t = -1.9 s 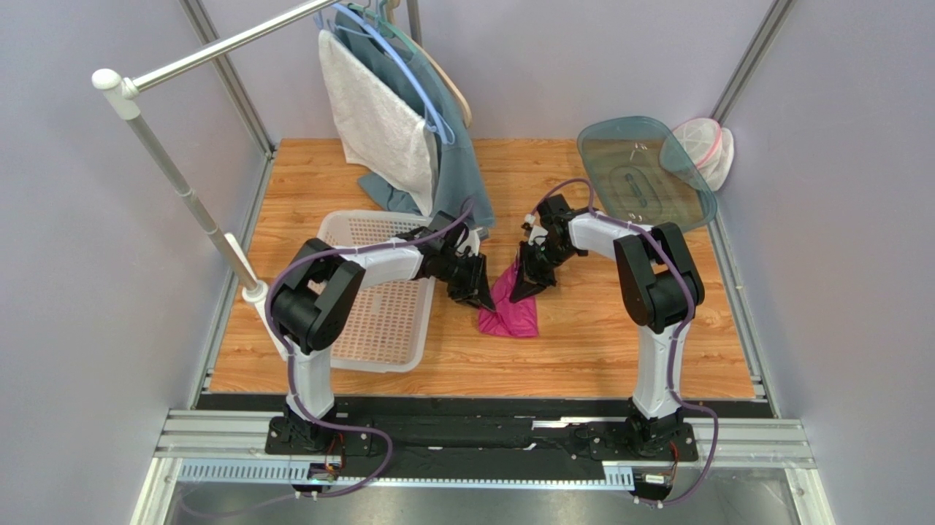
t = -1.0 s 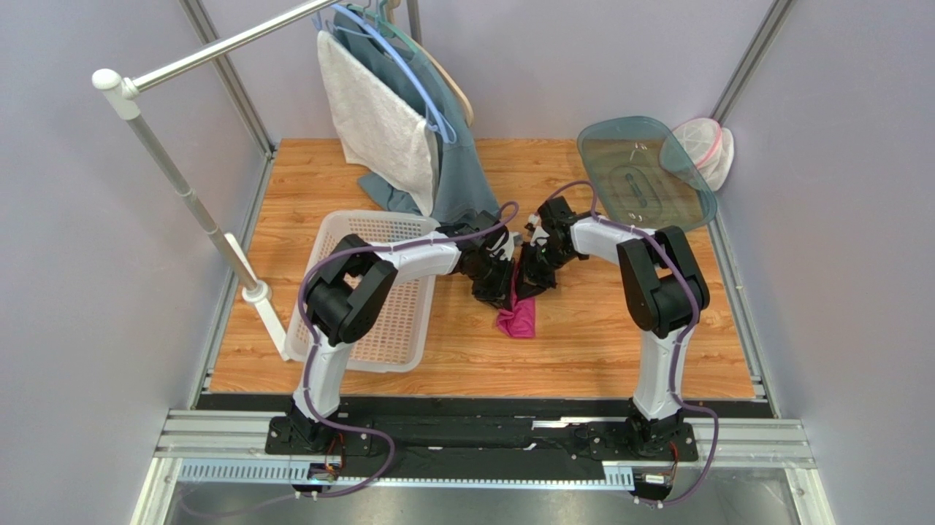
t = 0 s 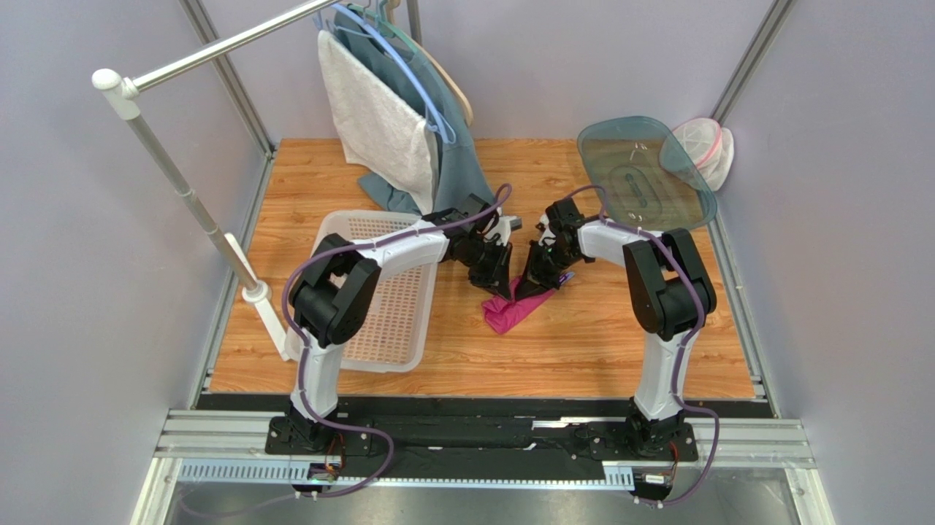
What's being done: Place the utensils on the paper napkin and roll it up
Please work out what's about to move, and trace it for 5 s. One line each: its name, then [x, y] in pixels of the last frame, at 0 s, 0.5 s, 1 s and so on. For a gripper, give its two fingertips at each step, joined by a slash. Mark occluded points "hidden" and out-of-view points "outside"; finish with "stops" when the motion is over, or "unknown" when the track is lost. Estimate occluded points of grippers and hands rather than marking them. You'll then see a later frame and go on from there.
robot's left gripper: [510, 298]/[510, 298] [508, 305]/[508, 305] [509, 303]/[509, 303] [509, 303]/[509, 303] [509, 302]/[509, 302] [516, 293]/[516, 293] [531, 308]/[531, 308] [526, 315]/[526, 315] stops
robot's right gripper: [517, 297]/[517, 297] [516, 294]/[516, 294] [524, 280]/[525, 280] [530, 281]/[530, 281] [529, 284]/[529, 284] [529, 284]/[529, 284] [530, 284]/[530, 284] [533, 283]/[533, 284] [549, 276]/[549, 276] [543, 283]/[543, 283] [541, 283]/[541, 283]

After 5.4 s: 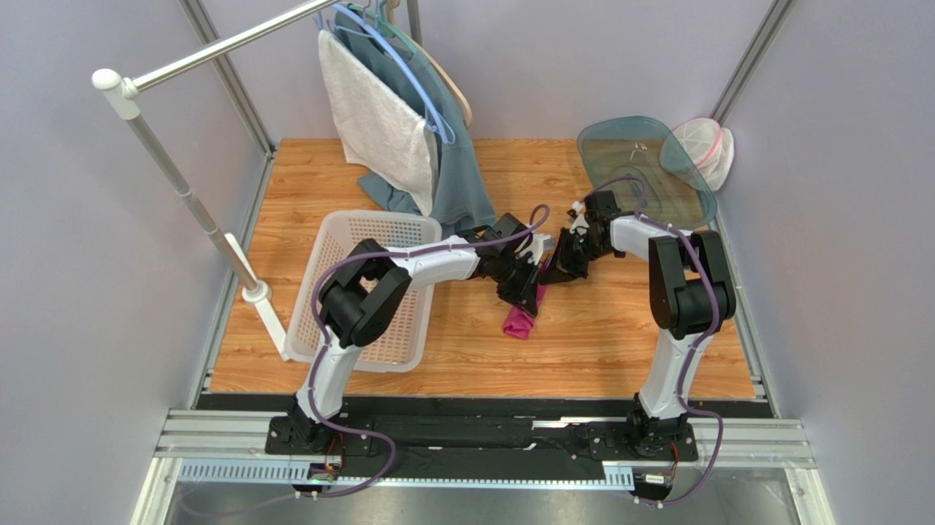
robot's left gripper: [537, 315]/[537, 315] [540, 320]/[540, 320] [542, 322]/[542, 322] [540, 321]/[550, 323] [541, 320]/[553, 324] [542, 320]/[550, 323] [541, 317]/[549, 320] [535, 310]/[546, 314] [523, 302]/[524, 303] [524, 324]/[524, 324] [525, 332]/[525, 332]
robot's right gripper: [541, 283]/[541, 283] [541, 283]/[541, 283] [541, 283]/[541, 283] [554, 281]/[561, 285] [544, 291]/[551, 295] [547, 283]/[550, 285] [542, 291]/[543, 292] stops

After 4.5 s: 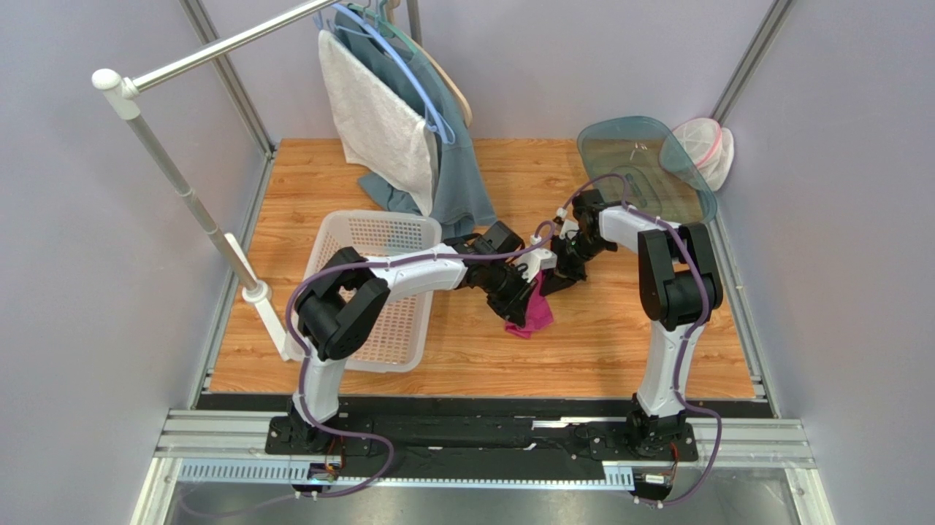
robot's left gripper: [524, 325]/[524, 325] [525, 332]/[525, 332] [528, 315]/[533, 321] [522, 312]/[522, 312] [522, 326]/[522, 326] [525, 329]/[525, 329] [528, 330]/[528, 330] [528, 329]/[528, 329] [527, 328]/[527, 328] [522, 304]/[532, 308] [513, 246]/[528, 260]

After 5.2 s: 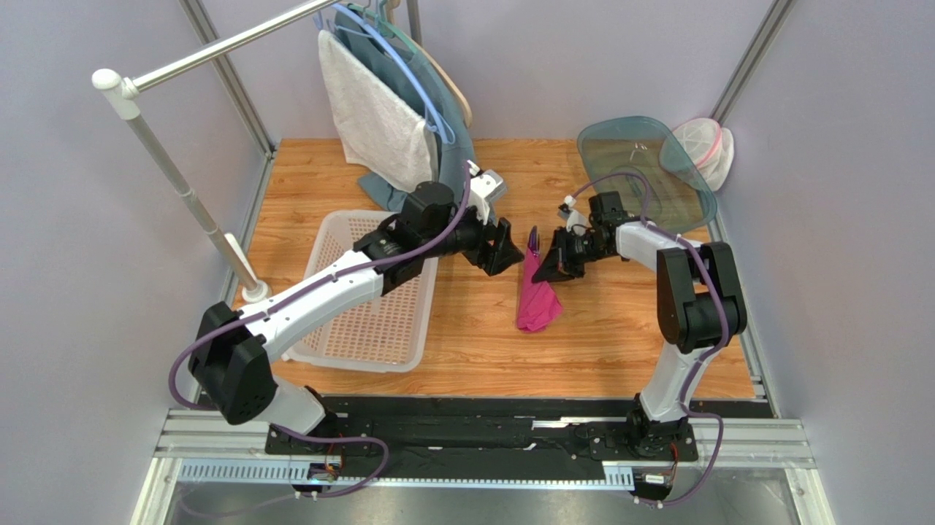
pink paper napkin: [536, 296] [542, 281] [530, 271] [516, 282] [513, 286] [513, 286] [509, 283] [503, 278] [503, 275] [500, 269] [495, 260]
dark metal fork: [532, 273] [533, 256] [519, 249] [504, 264] [501, 270] [501, 270] [499, 265] [496, 259] [494, 257] [492, 252] [492, 244]
iridescent blue knife: [532, 271] [535, 254] [517, 242] [498, 255] [493, 261] [492, 261] [490, 257] [487, 250] [486, 249] [486, 246] [488, 239]
robot's left gripper: [503, 235]/[524, 256] [491, 223]/[511, 244] [488, 249]/[498, 274] [496, 249]/[500, 277] [501, 253]/[500, 275] [504, 260]/[504, 261] [499, 251]/[499, 251] [495, 246]/[495, 246] [494, 248]/[494, 248] [496, 244]/[496, 244] [503, 241]/[503, 241]
robot's right gripper: [533, 280]/[533, 280] [535, 265]/[535, 265] [524, 250]/[524, 250] [506, 270]/[506, 270] [501, 277]/[501, 277] [502, 273]/[502, 273] [502, 281]/[508, 260] [527, 303]/[533, 282] [541, 287]/[541, 287] [527, 273]/[527, 273] [496, 273]/[496, 273]

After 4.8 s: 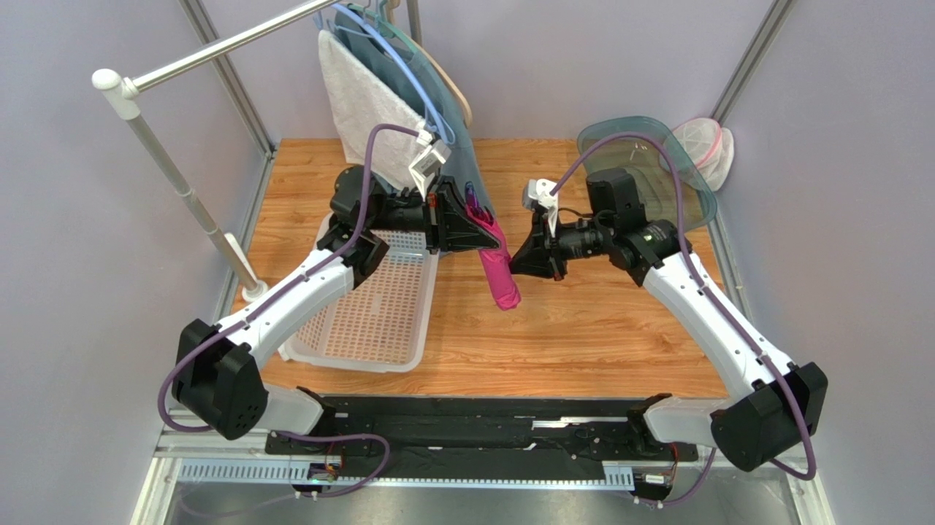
pink paper napkin: [495, 261] [495, 257] [507, 247] [508, 238] [506, 229] [506, 225] [502, 209] [501, 202] [501, 200] stops
dark metal fork: [492, 245] [492, 242] [497, 225] [500, 217] [502, 213] [502, 208] [500, 192] [500, 187] [500, 185] stops
iridescent blue knife: [488, 241] [489, 236] [489, 220] [492, 213] [495, 207] [495, 204] [494, 190] [494, 182] [496, 178] [498, 178] [503, 172]
robot's left gripper: [502, 242]/[502, 242] [504, 237]/[504, 237] [499, 217]/[499, 217] [502, 208]/[502, 208] [507, 200]/[507, 200] [509, 203]/[509, 203] [496, 200]/[502, 216] [503, 204]/[507, 213] [509, 206]/[509, 206] [510, 211]/[510, 211] [512, 204]/[512, 207]
robot's right gripper: [506, 269]/[506, 269] [495, 272]/[495, 270] [546, 228]/[564, 215] [513, 255]/[532, 238] [501, 254]/[512, 242] [501, 254]/[504, 250] [501, 237]/[503, 234] [498, 232]/[500, 229] [499, 229]/[502, 224] [497, 250]/[502, 233] [498, 237]/[499, 235]

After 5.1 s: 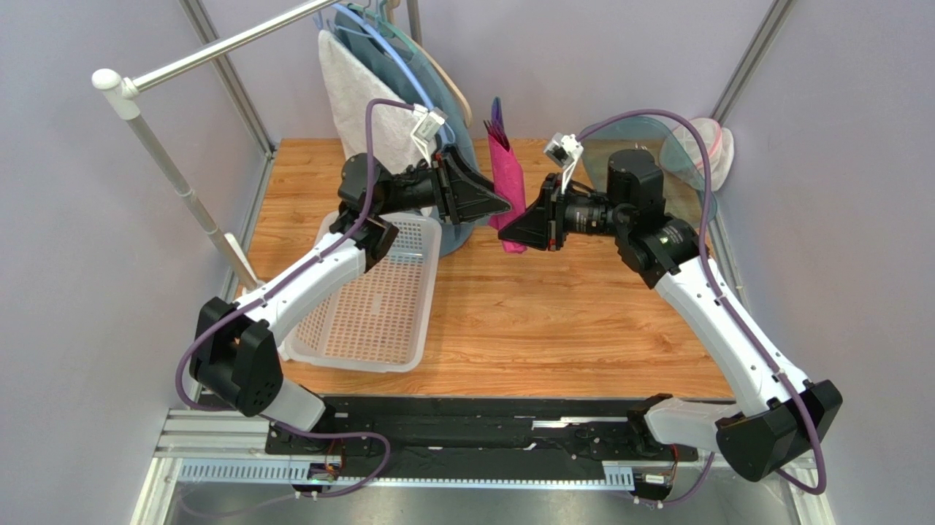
pink paper napkin: [508, 193] [510, 187] [508, 188] [507, 185] [506, 188] [505, 188] [505, 180] [504, 171] stops
dark metal fork: [504, 176] [505, 172] [503, 172] [500, 167] [498, 169] [500, 169] [498, 162] [495, 154] stops
iridescent blue knife: [505, 169] [508, 165] [506, 165] [508, 160] [510, 162] [510, 162] [508, 155] [505, 146] stops
robot's left gripper: [513, 196]/[512, 204] [521, 196]/[524, 205] [513, 192]/[518, 200] [516, 191]/[516, 191] [513, 197]/[513, 197] [514, 195]/[514, 195] [514, 185]/[514, 185] [513, 179]/[513, 179] stops
robot's right gripper: [500, 232]/[501, 231] [500, 228]/[502, 227] [498, 228]/[499, 226] [496, 226]/[502, 219] [496, 234]/[499, 228] [495, 237]/[498, 230] [496, 245]/[505, 231] [505, 215]/[516, 202] [513, 185]/[514, 184] [506, 172]/[514, 164] [505, 193]/[519, 181]

